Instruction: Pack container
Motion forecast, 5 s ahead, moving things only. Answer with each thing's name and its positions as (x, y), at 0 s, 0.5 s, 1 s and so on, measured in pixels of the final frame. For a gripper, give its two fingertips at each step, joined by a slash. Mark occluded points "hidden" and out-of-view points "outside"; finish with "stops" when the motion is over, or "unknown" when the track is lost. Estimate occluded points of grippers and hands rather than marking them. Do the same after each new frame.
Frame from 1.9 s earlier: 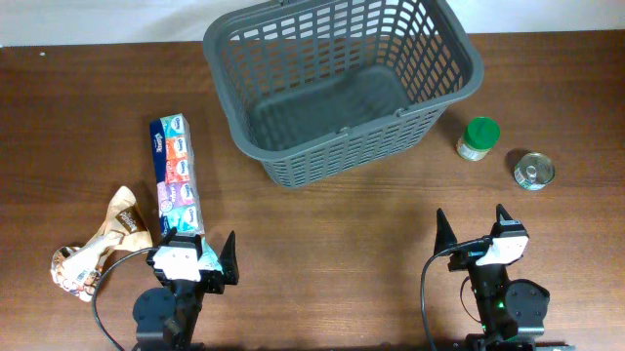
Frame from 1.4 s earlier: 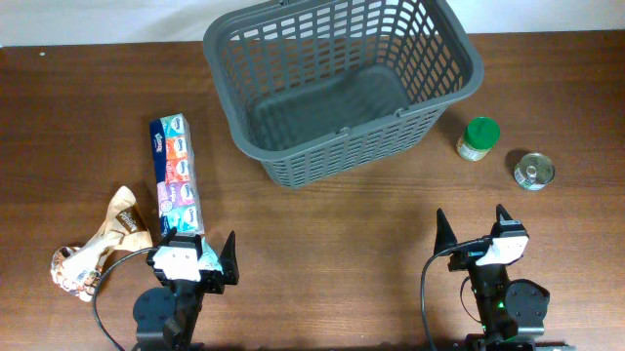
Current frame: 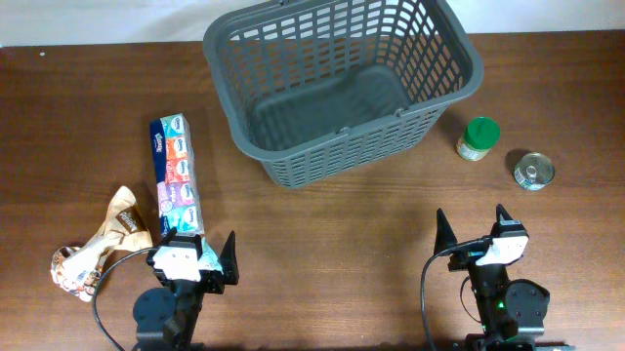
robot's left gripper: (180, 230)/(231, 234) (181, 230)/(231, 233) (234, 234)/(272, 255) (246, 238)/(280, 273) (208, 257)/(260, 302) (157, 262)/(224, 296) (152, 261)/(217, 287) (167, 229)/(227, 241) (94, 262)/(173, 259) (148, 192)/(213, 197) (168, 197)/(228, 204)
robot's right gripper: (442, 211)/(493, 207) (442, 211)/(493, 207) (439, 212)/(488, 207) (425, 219)/(465, 206) (449, 247)/(501, 236) (482, 230)/(543, 220) (461, 151)/(513, 144) (459, 143)/(511, 136) (447, 138)/(497, 134) (428, 151)/(472, 140) (429, 152)/(474, 140)

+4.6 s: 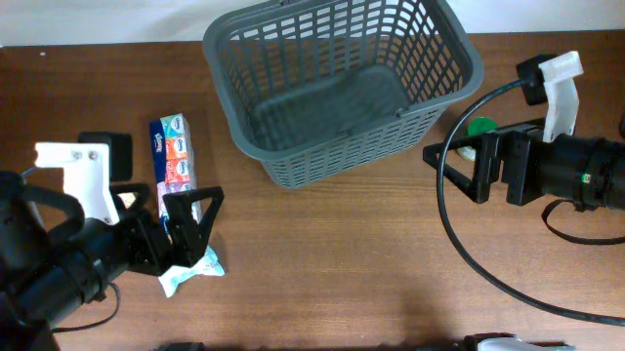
robot's left gripper: (156, 187)/(219, 192) (170, 191)/(230, 200) (235, 190)/(285, 218) (286, 197)/(347, 224) (302, 192)/(363, 212) (327, 218)/(388, 242) (336, 236)/(336, 236) (338, 227)/(338, 227) (351, 210)/(351, 210) (344, 205)/(344, 205) (338, 206)/(338, 206)
robot's right gripper: (428, 153)/(472, 141) (431, 151)/(478, 140) (440, 126)/(494, 115) (428, 121)/(478, 114) (425, 124)/(473, 99) (405, 96)/(445, 76) (411, 83)/(425, 77) (450, 66)/(450, 66) (450, 74)/(450, 74) (455, 83)/(455, 83) (454, 77)/(454, 77)

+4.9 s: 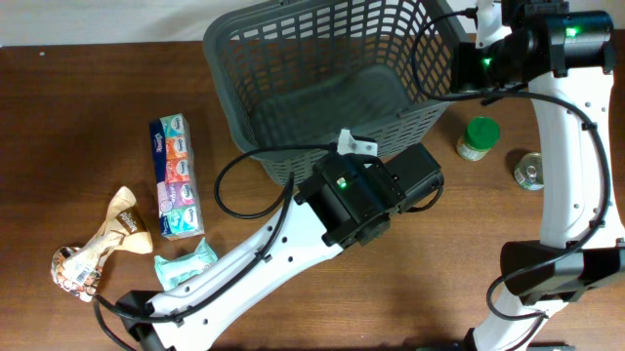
robot's left gripper: (339, 205)/(339, 205) (338, 208)/(338, 208) (342, 200)/(342, 200) (321, 182)/(321, 182) (299, 168)/(299, 168) (294, 166)/(294, 166) (285, 163)/(285, 163) (263, 159)/(263, 159) (247, 154)/(247, 154) (231, 158)/(257, 152) (223, 160)/(263, 151)
robot's right gripper: (455, 79)/(455, 79) (449, 74)/(449, 74) (441, 77)/(441, 77) (441, 78)/(441, 78) (441, 82)/(441, 82) (440, 88)/(440, 88) (435, 98)/(435, 98) (418, 104)/(418, 104) (419, 107)/(419, 107) (403, 106)/(429, 103) (370, 89)/(415, 84)

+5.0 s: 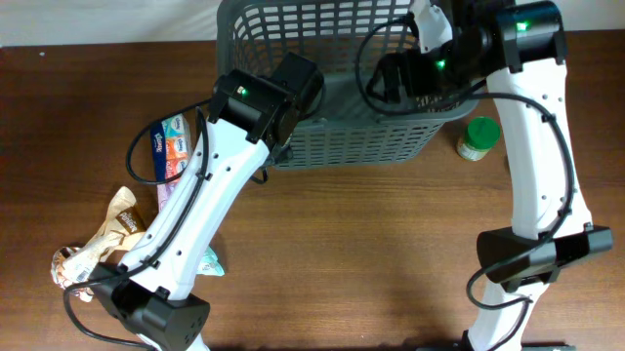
robot's left gripper: (223, 160)/(263, 151) (204, 168)/(254, 155) (94, 204)/(169, 173) (86, 202)/(165, 175) (91, 201)/(171, 178) (107, 203)/(185, 183) stops
robot's right gripper: (370, 89)/(415, 84) (414, 61)/(474, 51) (579, 159)/outside (496, 208)/(554, 234) (507, 188)/(564, 214) (535, 143)/(581, 174) (527, 129)/(566, 160) (541, 107)/(581, 141) (537, 126)/(578, 157) (548, 151)/(591, 182) (550, 154)/(592, 184)

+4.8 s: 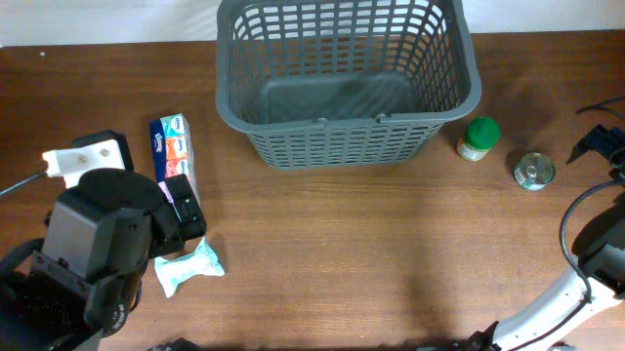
robot's right gripper: (571, 162)/(611, 197) (533, 150)/(578, 174) (524, 169)/(568, 191) (522, 164)/(566, 185) (519, 168)/(562, 188) (518, 162)/(560, 182) (513, 168)/(554, 188) (512, 170)/(552, 190) (513, 169)/(554, 188) (505, 166)/(547, 182) (505, 166)/(547, 182)

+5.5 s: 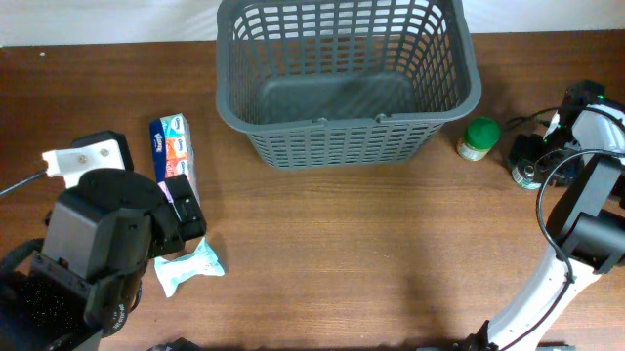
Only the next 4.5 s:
small tin can: (530, 172) (530, 172) (529, 172) (529, 172) (528, 172) (527, 171) (525, 171) (524, 171) (525, 170) (554, 136)
robot's right gripper: (512, 168)/(554, 185) (512, 168)/(554, 185) (510, 168)/(552, 185) (503, 165)/(545, 181) (504, 166)/(544, 181) (506, 167)/(542, 180) (510, 168)/(538, 178) (511, 168)/(538, 178) (512, 167)/(539, 177) (540, 131)/(569, 141)

